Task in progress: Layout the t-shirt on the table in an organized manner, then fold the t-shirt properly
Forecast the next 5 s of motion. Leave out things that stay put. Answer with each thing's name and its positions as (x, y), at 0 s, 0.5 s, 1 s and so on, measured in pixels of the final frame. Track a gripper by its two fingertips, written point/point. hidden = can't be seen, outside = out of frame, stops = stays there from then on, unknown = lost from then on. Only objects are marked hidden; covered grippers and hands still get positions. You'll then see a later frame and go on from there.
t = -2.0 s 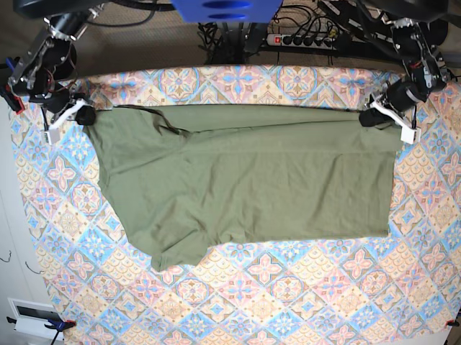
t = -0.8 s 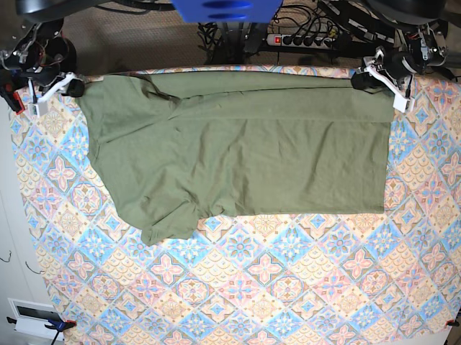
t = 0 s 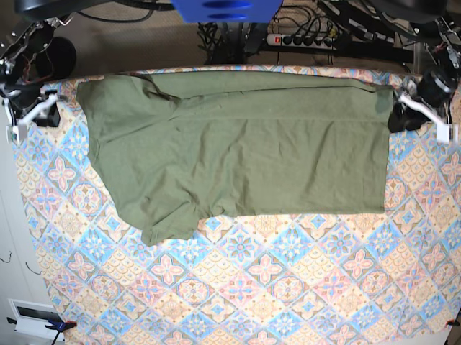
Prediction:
robot's left gripper: (401, 121)/(386, 121) (403, 176)/(388, 179) (380, 195)/(366, 199) (382, 193)/(368, 197) (373, 194)/(359, 199) (370, 187)/(369, 187) (376, 185)/(375, 185) (375, 185)/(375, 185) (372, 186)/(372, 186) (372, 182)/(371, 182) (372, 182)/(371, 182)
robot's right gripper: (61, 116)/(53, 116) (88, 181)/(78, 184) (103, 178)/(93, 181) (103, 180)/(93, 182) (102, 180)/(93, 182) (112, 190)/(103, 193) (136, 208)/(127, 212) (129, 213)/(116, 216) (130, 205)/(117, 208) (126, 204)/(125, 204) (124, 192)/(123, 192)

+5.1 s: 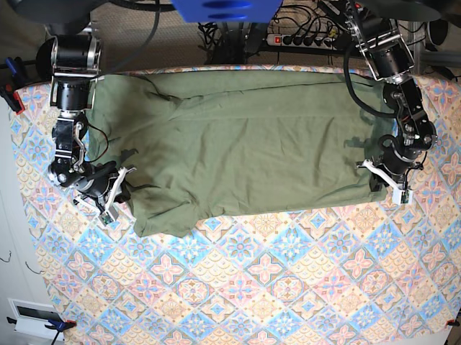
green t-shirt: (233, 144) (230, 141) (233, 135) (239, 129) (236, 121) (233, 118) (231, 117) (227, 116) stops
robot's left gripper: (372, 182)/(371, 182) (371, 188)/(370, 188) (385, 173)/(384, 173) (403, 156)/(402, 156) (399, 134)/(398, 134) (401, 120)/(400, 120) (381, 104)/(380, 104) (383, 114)/(371, 111) (395, 117)/(384, 116) (393, 118)/(382, 117) (393, 125)/(383, 125)
robot's right gripper: (125, 191)/(123, 192) (97, 196)/(95, 197) (96, 189)/(95, 190) (103, 169)/(102, 170) (104, 163)/(103, 163) (105, 159)/(104, 160) (91, 143)/(89, 144) (84, 162)/(71, 168) (128, 175)/(117, 181) (138, 179)/(122, 188) (136, 178)/(134, 179)

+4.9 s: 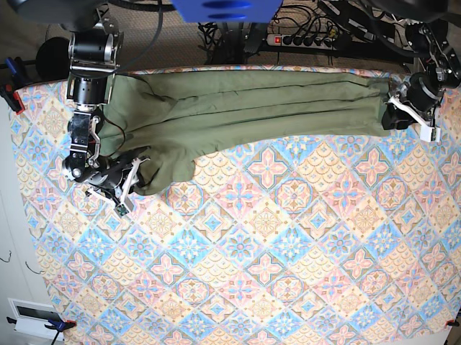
robot's left gripper: (393, 122)/(382, 121) (393, 128)/(382, 127) (393, 127)/(382, 127) (393, 130)/(382, 130) (393, 130)/(382, 129) (394, 129)/(383, 129) (393, 129)/(382, 128) (393, 121)/(383, 120) (406, 111)/(386, 107) (390, 108)/(372, 107) (367, 112)/(365, 112)
robot's right gripper: (138, 176)/(129, 180) (136, 200)/(136, 200) (119, 137)/(119, 137) (109, 108)/(108, 108) (103, 102)/(91, 108) (115, 113)/(104, 118) (156, 125)/(147, 135) (154, 141)/(144, 151) stops

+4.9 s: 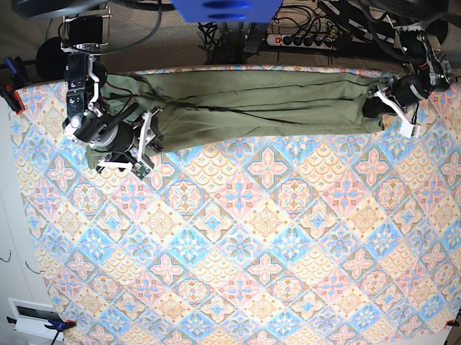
green t-shirt: (228, 110) (255, 119) (250, 120) (243, 119) (238, 119) (237, 119) (237, 119) (230, 120) stops
robot's left gripper: (365, 108)/(363, 107) (402, 136)/(400, 137) (387, 143)/(385, 143) (343, 131)/(341, 130) (307, 130)/(305, 129) (309, 130)/(291, 125) (365, 128)/(346, 124) (329, 125)/(310, 120) (325, 118)/(306, 112) stops
robot's right gripper: (155, 143)/(145, 152) (153, 145)/(143, 155) (138, 152)/(127, 160) (128, 156)/(117, 163) (125, 159)/(114, 166) (126, 159)/(114, 166) (126, 151)/(115, 158) (129, 129)/(118, 136) (107, 106)/(89, 112) (128, 114)/(113, 119) (140, 117)/(118, 123)

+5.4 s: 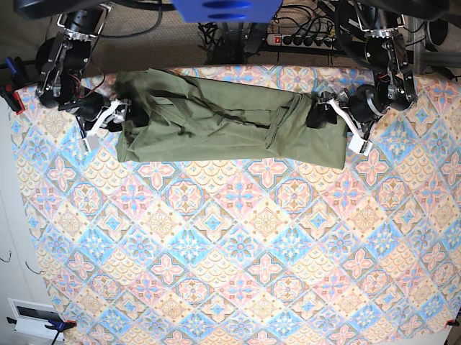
green t-shirt: (228, 120) (228, 120) (230, 120) (232, 120) (220, 143) (220, 149) (232, 151) (245, 153) (227, 162) stops
robot's left gripper: (327, 118)/(308, 113) (327, 118)/(308, 113) (327, 119)/(308, 113) (327, 120)/(308, 114) (316, 128)/(297, 123) (310, 132)/(293, 127) (339, 126)/(321, 120) (328, 122)/(325, 121) (291, 133)/(289, 132) (319, 131)/(310, 127) (343, 137)/(320, 125)
robot's right gripper: (146, 115)/(125, 119) (157, 117)/(137, 120) (172, 116)/(156, 119) (169, 110)/(167, 110) (148, 146)/(147, 146) (146, 155)/(145, 155) (161, 157)/(159, 158) (191, 159)/(189, 160) (165, 166)/(163, 167) (159, 171)/(158, 172) (159, 171)/(158, 172)

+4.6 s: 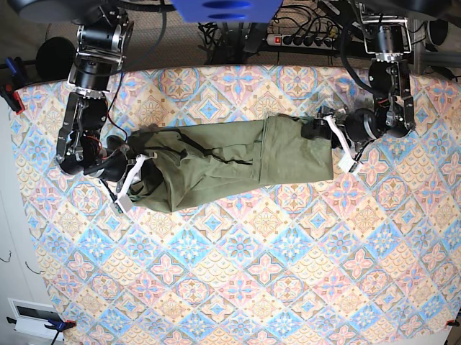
green t-shirt: (225, 161) (225, 161) (226, 161) (226, 161) (226, 161) (226, 161) (226, 161) (226, 161) (227, 161) (251, 158) (265, 157)
robot's left gripper: (323, 134)/(305, 126) (353, 138)/(332, 129) (291, 129)/(288, 126) (292, 140)/(276, 113) (287, 135)/(276, 117) (273, 137)/(272, 136) (260, 141)/(259, 140) (269, 154)/(253, 136) (328, 145)/(310, 139) (301, 143)/(284, 137) (301, 141)/(283, 134)
robot's right gripper: (159, 171)/(158, 172) (160, 171)/(159, 172) (166, 168)/(165, 169) (166, 171)/(165, 172) (166, 171)/(164, 172) (166, 171)/(164, 171) (166, 171)/(164, 171) (166, 171)/(164, 171) (168, 170)/(166, 171) (211, 160)/(209, 161) (263, 155)/(262, 157)

